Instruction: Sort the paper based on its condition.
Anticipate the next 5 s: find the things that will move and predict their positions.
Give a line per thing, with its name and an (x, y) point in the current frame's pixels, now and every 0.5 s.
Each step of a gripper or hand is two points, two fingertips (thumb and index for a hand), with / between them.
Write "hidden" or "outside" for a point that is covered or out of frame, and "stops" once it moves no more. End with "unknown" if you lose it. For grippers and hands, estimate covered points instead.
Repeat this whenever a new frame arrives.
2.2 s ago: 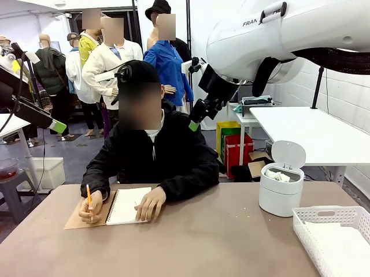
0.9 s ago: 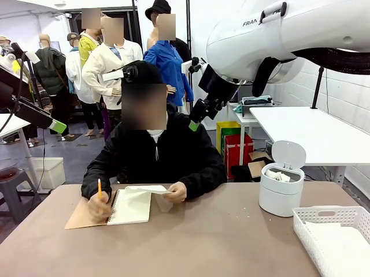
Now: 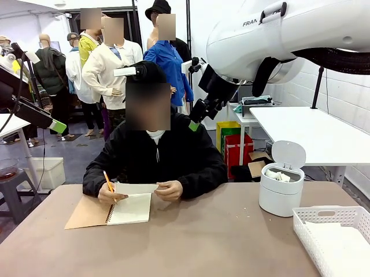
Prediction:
white notebook sheet: (136, 189) (134, 187) (160, 185) (185, 183) (191, 184) (192, 184) (192, 185) (193, 185) (194, 185) (193, 184) (191, 184)
orange pencil: (110, 187) (116, 185) (113, 185) (110, 185) (113, 186) (118, 188) (120, 190) (119, 192) (118, 195) (120, 193) (124, 190)
hand on the left: (115, 188)/(127, 197) (123, 188)/(127, 193) (119, 188)/(123, 193) (116, 188)/(118, 193) (119, 190)/(121, 195) (123, 192)/(126, 198) (125, 195)/(127, 200) (124, 198)/(124, 203) (122, 201)/(121, 206) (125, 199)/(124, 204) (128, 196)/(129, 201)
hand on the right: (157, 184)/(154, 191) (150, 173)/(146, 190) (168, 177)/(164, 189) (186, 182)/(181, 188) (190, 182)/(185, 189) stops
robot's right gripper: (209, 119)/(192, 129) (209, 119)/(192, 129) (209, 119)/(192, 129) (209, 119)/(192, 129) (211, 121)/(193, 130) (223, 141)/(201, 140) (227, 162)/(204, 153) (225, 166)/(202, 156) (218, 190)/(197, 173) (204, 191)/(187, 171) (197, 189)/(189, 179)

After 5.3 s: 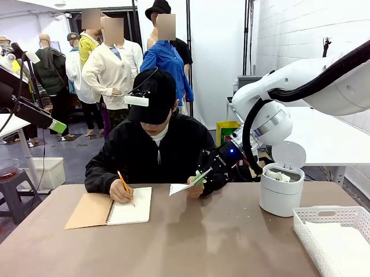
white notebook sheet: (190, 183) (188, 179) (200, 176) (222, 159) (249, 138) (285, 140) (318, 167) (335, 188) (338, 200) (339, 212) (344, 230)
orange pencil: (126, 188) (128, 185) (129, 184) (122, 184) (124, 187) (129, 189) (130, 189) (130, 188) (131, 186) (132, 183) (132, 183)
hand on the left: (131, 194)/(131, 199) (133, 191)/(134, 195) (135, 189)/(134, 193) (128, 191)/(126, 195) (129, 194)/(129, 198) (135, 195)/(136, 199) (136, 194)/(137, 199) (137, 194)/(137, 198) (138, 191)/(138, 195) (138, 188)/(139, 192) (138, 187)/(139, 191)
hand on the right: (191, 181)/(188, 189) (189, 181)/(186, 187) (169, 184)/(162, 192) (156, 187)/(147, 197) stops
robot's right gripper: (194, 186)/(191, 182) (192, 182)/(192, 182) (194, 173)/(194, 173) (213, 150)/(213, 150) (242, 128)/(242, 128) (278, 126)/(278, 126) (309, 158)/(309, 158) (332, 183)/(332, 183) (329, 180)/(328, 180) (327, 201)/(326, 201) (335, 219)/(335, 219)

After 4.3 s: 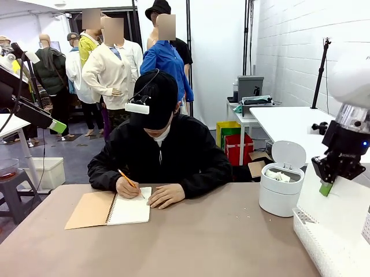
white notebook sheet: (336, 207) (343, 221) (345, 244) (346, 245) (347, 250) (347, 254) stops
orange pencil: (132, 184) (132, 183) (131, 182) (130, 183) (128, 182) (125, 183) (118, 187) (116, 189) (121, 186) (117, 187) (116, 185)
hand on the left: (138, 188)/(139, 192) (138, 188)/(139, 192) (138, 187)/(139, 191) (136, 188)/(137, 192) (135, 188)/(135, 192) (131, 189)/(131, 193) (124, 193)/(124, 197) (121, 195)/(121, 199) (127, 192)/(127, 196) (123, 193)/(122, 198) (122, 190)/(121, 195)
robot's right gripper: (325, 193)/(325, 193) (333, 208)/(332, 208) (336, 239)/(336, 239) (346, 244)/(331, 239) outside/(349, 236) outside/(362, 217) outside/(360, 211) (369, 198)/(339, 204) (291, 155)/(274, 164) (237, 121)/(222, 126) (217, 110)/(198, 113)

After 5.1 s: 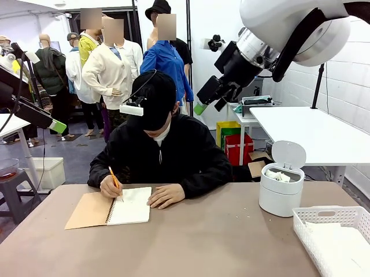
orange pencil: (116, 184) (122, 181) (128, 179) (116, 182) (120, 178) (124, 176) (119, 178) (123, 179) (115, 174) (102, 188) (100, 199)
hand on the left: (121, 190)/(120, 194) (128, 187)/(127, 191) (134, 184)/(134, 188) (122, 188)/(121, 193) (125, 184)/(124, 188) (130, 182)/(130, 186) (125, 184)/(124, 188) (129, 184)/(129, 188) (122, 179)/(122, 183) (105, 194)/(105, 202) (103, 204)/(104, 212)
hand on the right: (156, 188)/(148, 199) (156, 188)/(148, 199) (156, 188)/(148, 199) (156, 188)/(148, 199) (156, 188)/(148, 199) (156, 188)/(148, 199) (156, 188)/(148, 199) (156, 188)/(148, 199) (156, 188)/(148, 198) (150, 193)/(150, 207) (143, 200)/(142, 211)

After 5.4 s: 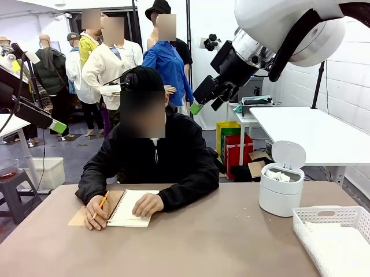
white notebook sheet: (135, 208) (135, 205) (136, 201) (139, 194) (143, 188) (136, 186) (136, 184) (167, 179) (186, 169) stops
orange pencil: (101, 205) (101, 207) (102, 208) (102, 208) (101, 206) (100, 196) (99, 188) (98, 191) (96, 194) (97, 193) (121, 194)
hand on the left: (105, 211)/(106, 218) (105, 211)/(107, 219) (105, 212)/(108, 220) (105, 212)/(108, 220) (106, 210)/(108, 217) (107, 200)/(109, 206) (107, 192)/(108, 196) (103, 193)/(101, 198) (100, 196)/(99, 201) (99, 196)/(101, 201) (125, 198)/(125, 203)
hand on the right: (138, 207)/(133, 214) (145, 204)/(141, 213) (147, 195)/(145, 206) (155, 192)/(148, 200) (158, 188)/(152, 194) (157, 179)/(149, 189) (160, 173)/(150, 186) (175, 179)/(168, 188) (183, 174)/(176, 179) stops

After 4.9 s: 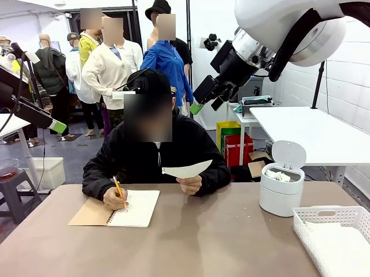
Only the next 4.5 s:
orange pencil: (120, 194) (123, 196) (124, 195) (126, 194) (127, 193) (127, 193) (128, 193) (128, 189) (123, 195) (123, 196)
hand on the left: (125, 198)/(125, 203) (128, 200)/(127, 205) (129, 199)/(129, 204) (131, 198)/(131, 203) (132, 197)/(133, 201) (132, 197)/(133, 201) (132, 197)/(133, 201) (132, 193)/(134, 197) (128, 199)/(127, 204) (128, 199)/(127, 204)
robot's right gripper: (212, 110)/(192, 112) (213, 111)/(193, 113) (210, 125)/(191, 115) (209, 138)/(191, 121) (215, 152)/(197, 131) (214, 152)/(197, 131) (221, 164)/(206, 142) (216, 179)/(201, 156) (207, 186)/(194, 162) (196, 184)/(189, 169)

